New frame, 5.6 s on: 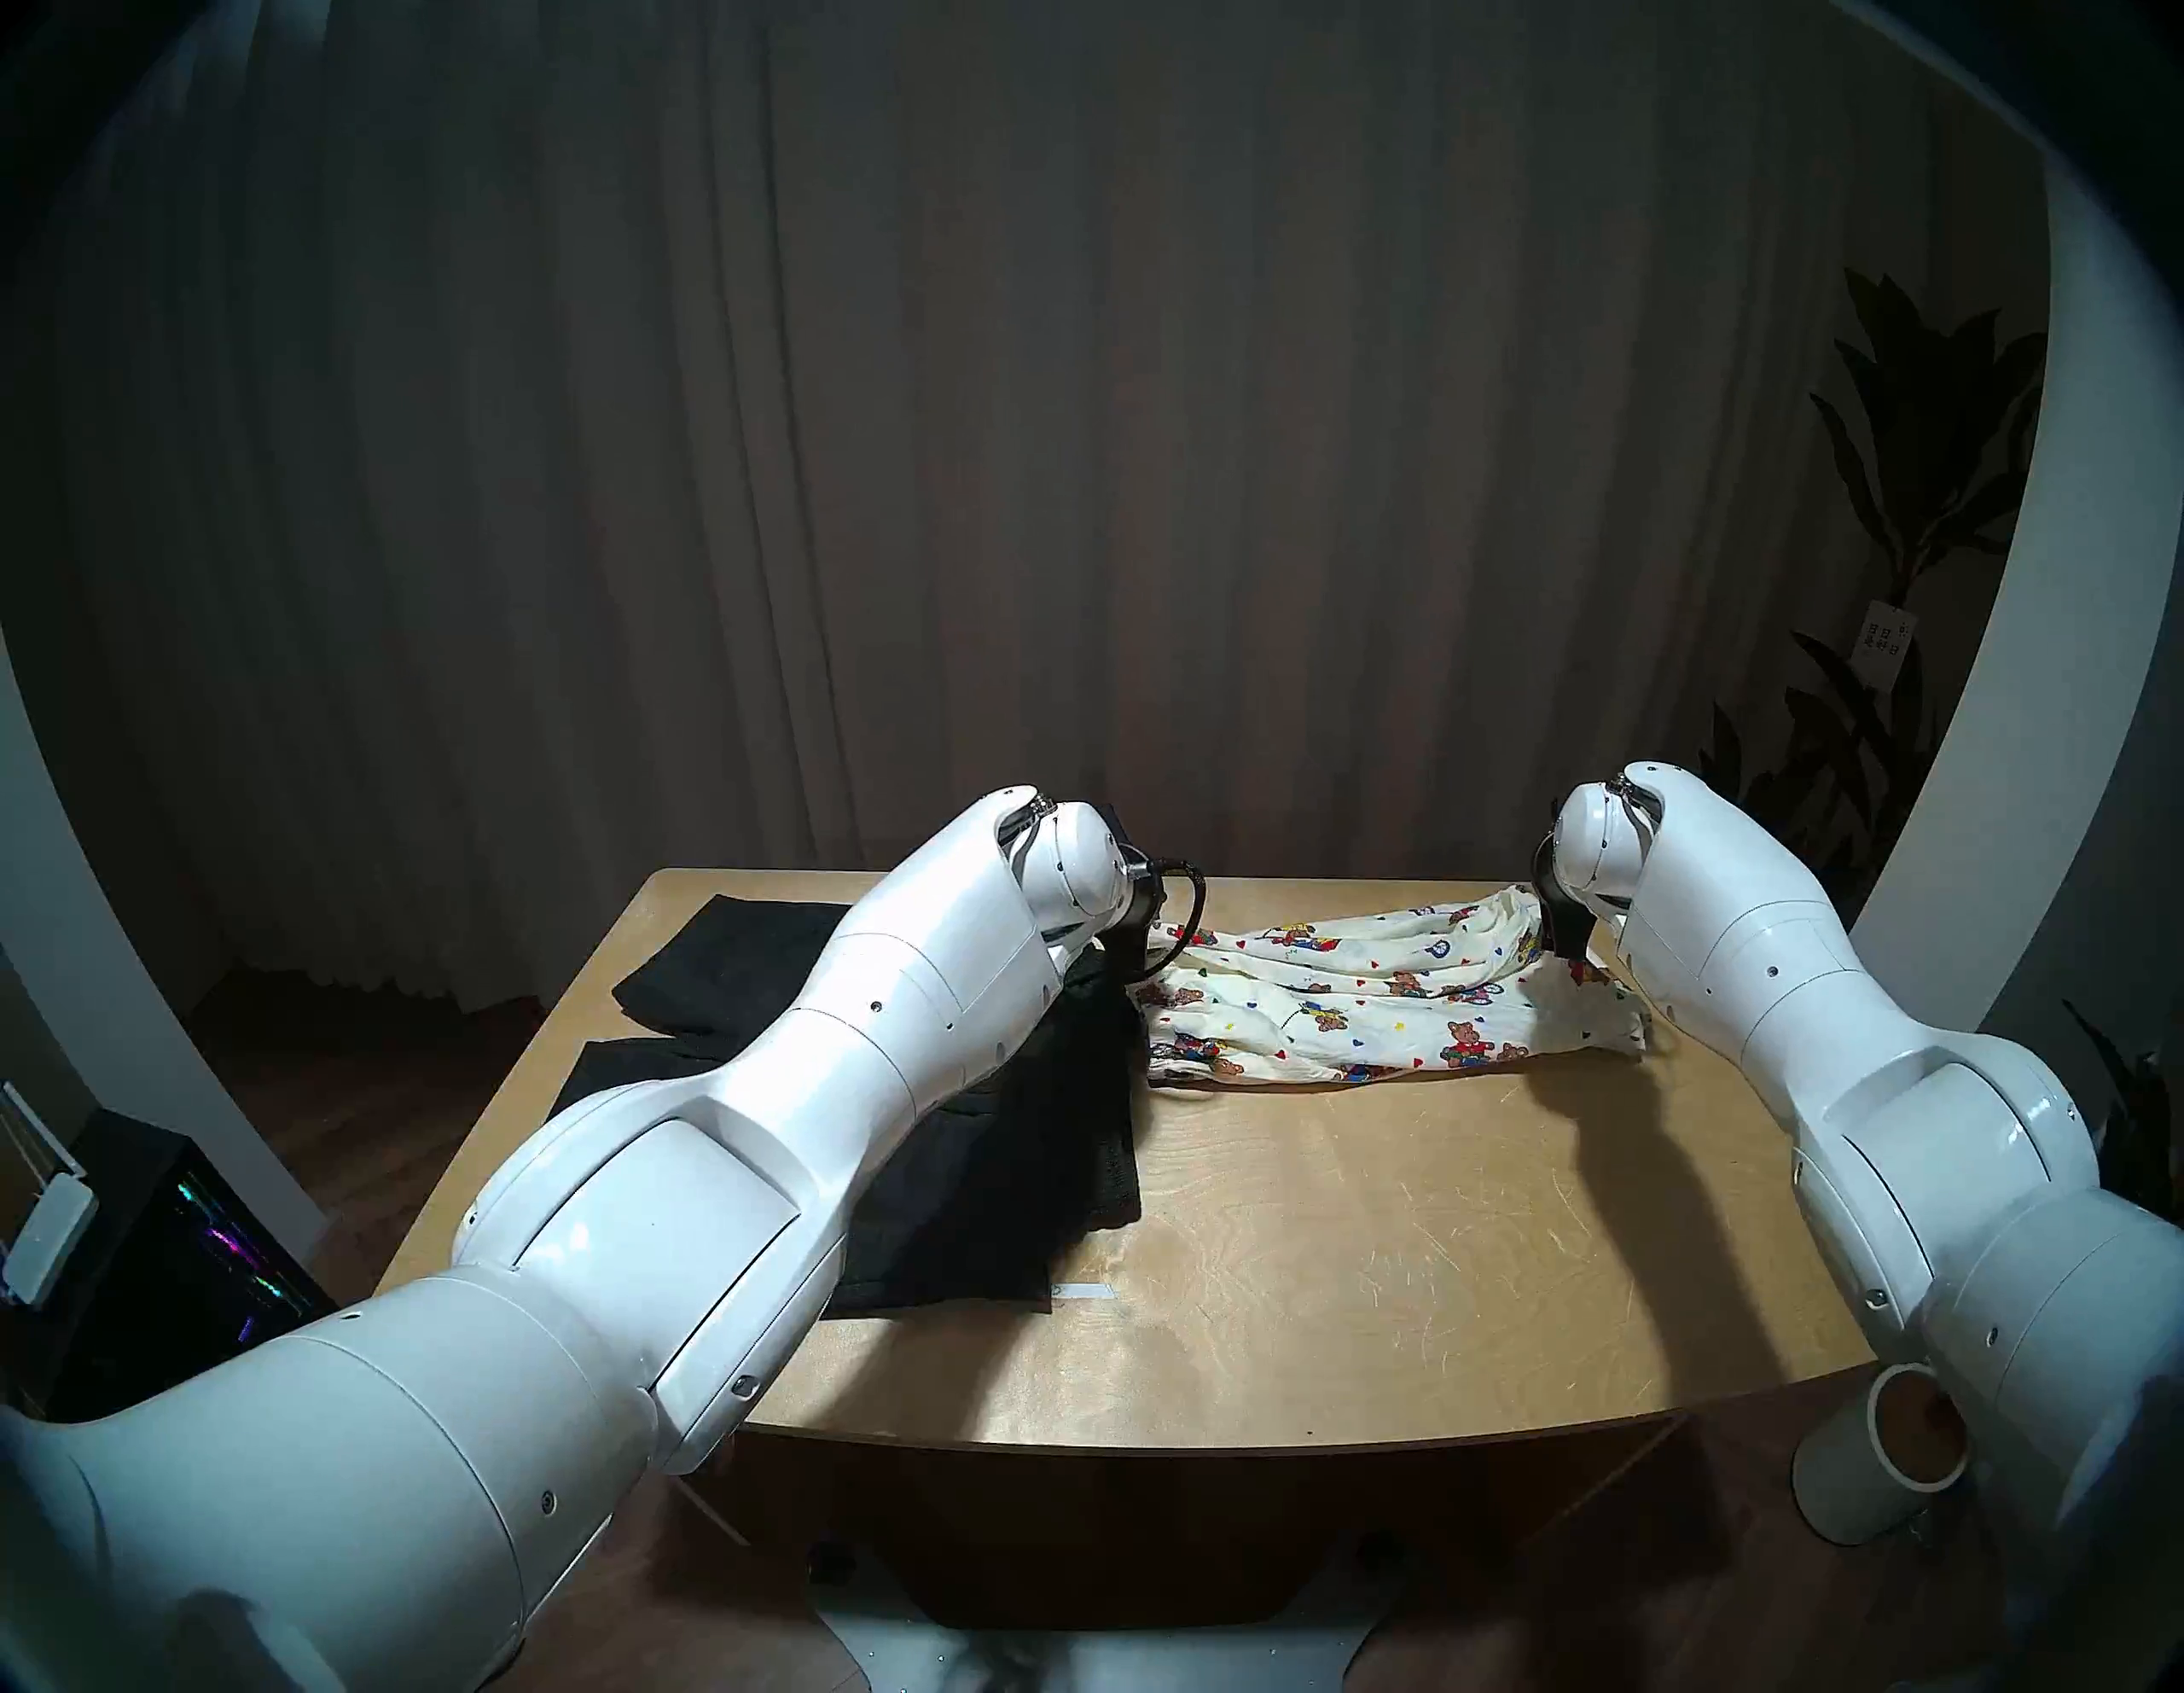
robot's left gripper: (1161, 903)/(1160, 896) (1159, 887)/(1159, 883) (1157, 869)/(1156, 862) (1159, 892)/(1147, 809) (1149, 876)/(1139, 792) (1123, 870)/(1115, 787) (1093, 864)/(1089, 781) (1084, 850)/(1088, 768) (1107, 815)/(1132, 736) (1066, 762)/(1100, 691) (1034, 748)/(1063, 678)
robot's right gripper: (1542, 921)/(1554, 842) (1541, 918)/(1552, 839) (1548, 919)/(1553, 840) (1552, 941)/(1549, 863) (1526, 943)/(1518, 865) (1493, 935)/(1481, 858) (1492, 920)/(1478, 843) (1504, 844)/(1492, 766) (1531, 780)/(1521, 702) (1569, 809)/(1557, 734) (1629, 848)/(1622, 774)

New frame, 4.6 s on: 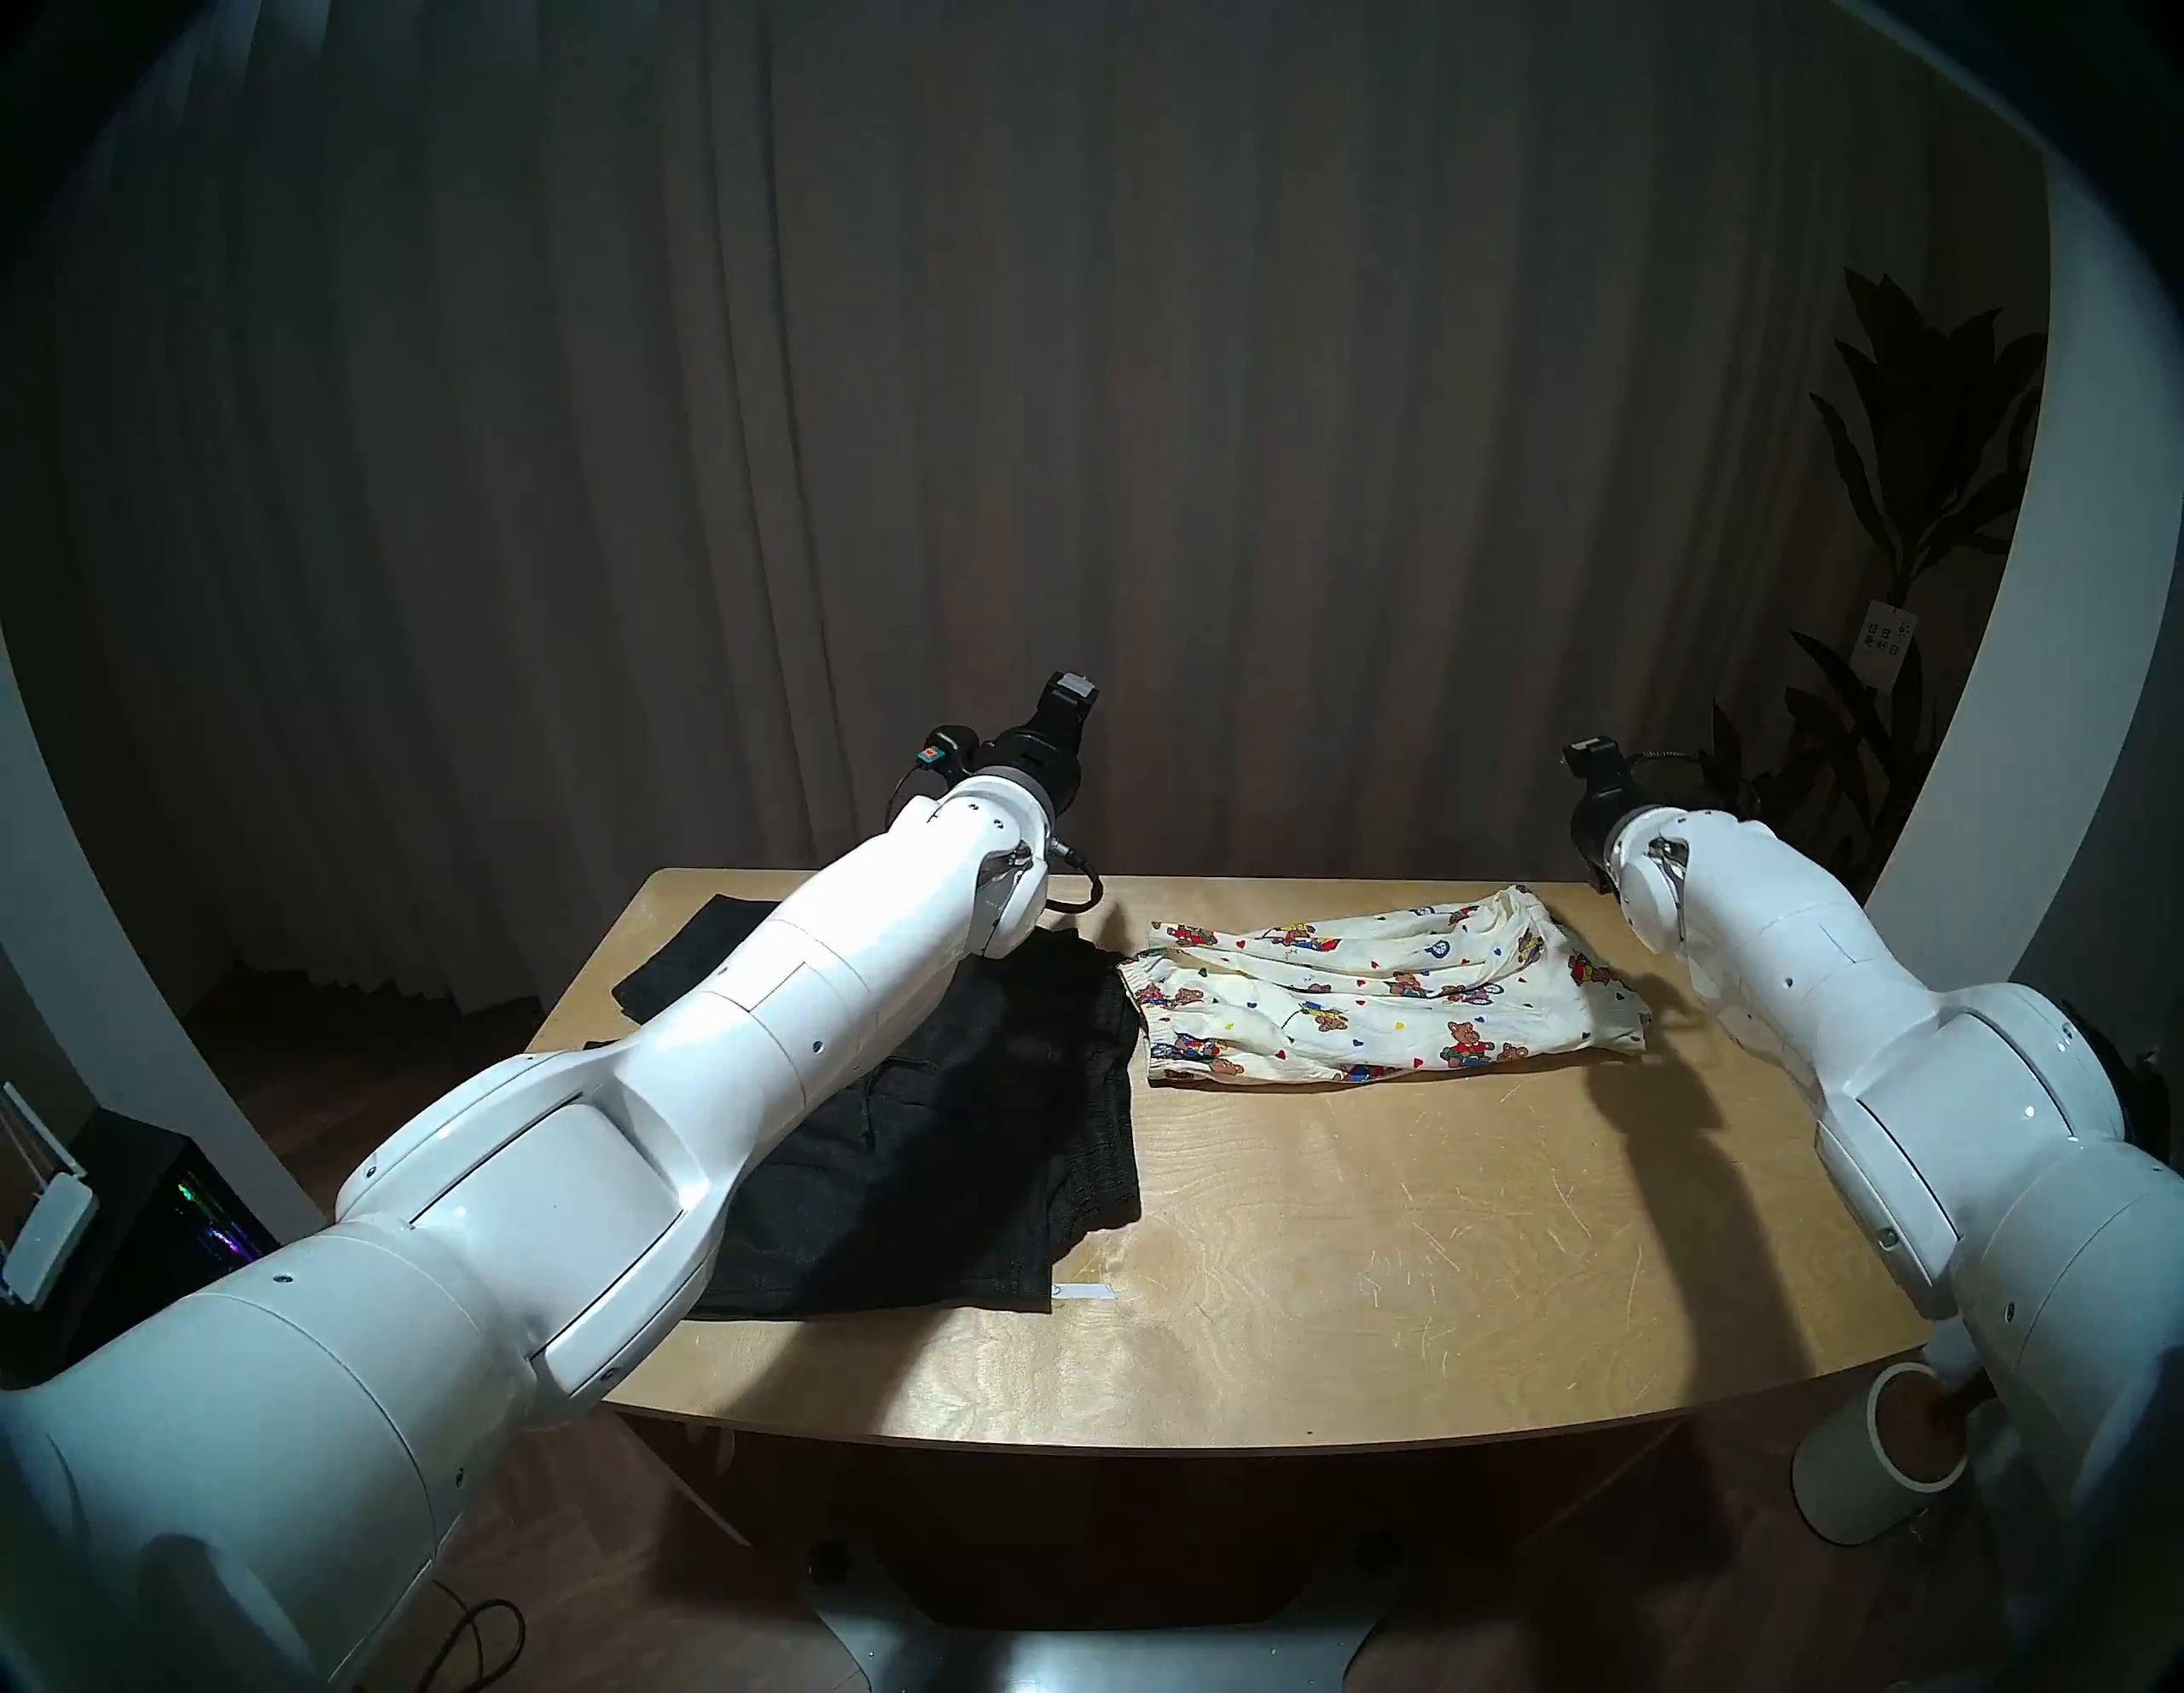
robot's left gripper: (1057, 755)/(1090, 684) (1037, 747)/(1065, 677) (1085, 760)/(1111, 693) (1056, 768)/(1076, 701) (1019, 795)/(1039, 726) (1019, 802)/(1041, 732) (1031, 800)/(1054, 730) (1034, 795)/(1057, 724) (1022, 784)/(1044, 711) (1009, 779)/(1029, 705) (1003, 783)/(1022, 708)
robot's right gripper: (1580, 828)/(1568, 754) (1640, 848)/(1635, 773) (1653, 899)/(1653, 824) (1698, 953)/(1681, 885) (1684, 978)/(1665, 910) (1691, 995)/(1659, 934) (1655, 1006)/(1624, 944) (1642, 1006)/(1608, 946) (1620, 1009)/(1579, 954) (1615, 1013)/(1569, 964) (1598, 1013)/(1582, 999)

